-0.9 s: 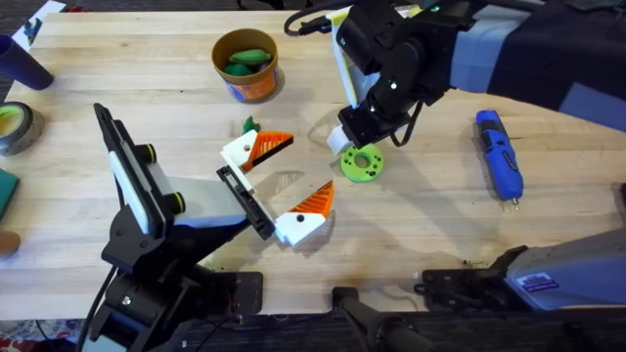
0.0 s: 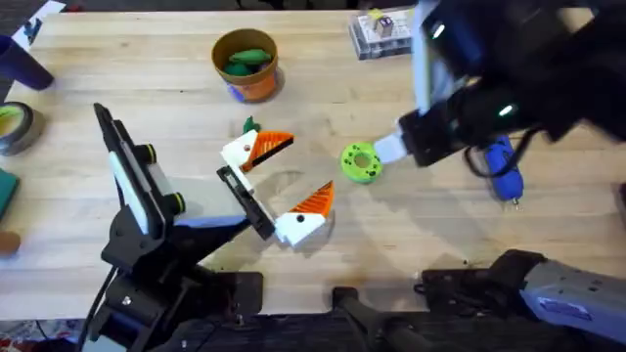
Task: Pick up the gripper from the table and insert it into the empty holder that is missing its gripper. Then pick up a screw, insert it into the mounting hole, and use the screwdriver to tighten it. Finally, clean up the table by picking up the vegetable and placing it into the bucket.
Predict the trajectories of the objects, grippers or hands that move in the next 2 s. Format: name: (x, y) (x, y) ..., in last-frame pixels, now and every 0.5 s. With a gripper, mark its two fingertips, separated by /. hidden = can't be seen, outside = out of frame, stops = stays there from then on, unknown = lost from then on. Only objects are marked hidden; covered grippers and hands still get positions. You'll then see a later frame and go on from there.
right gripper: (392, 143)/(432, 121) (380, 153)/(416, 132) (368, 162)/(400, 142) (363, 165)/(393, 146) (363, 166)/(393, 146)

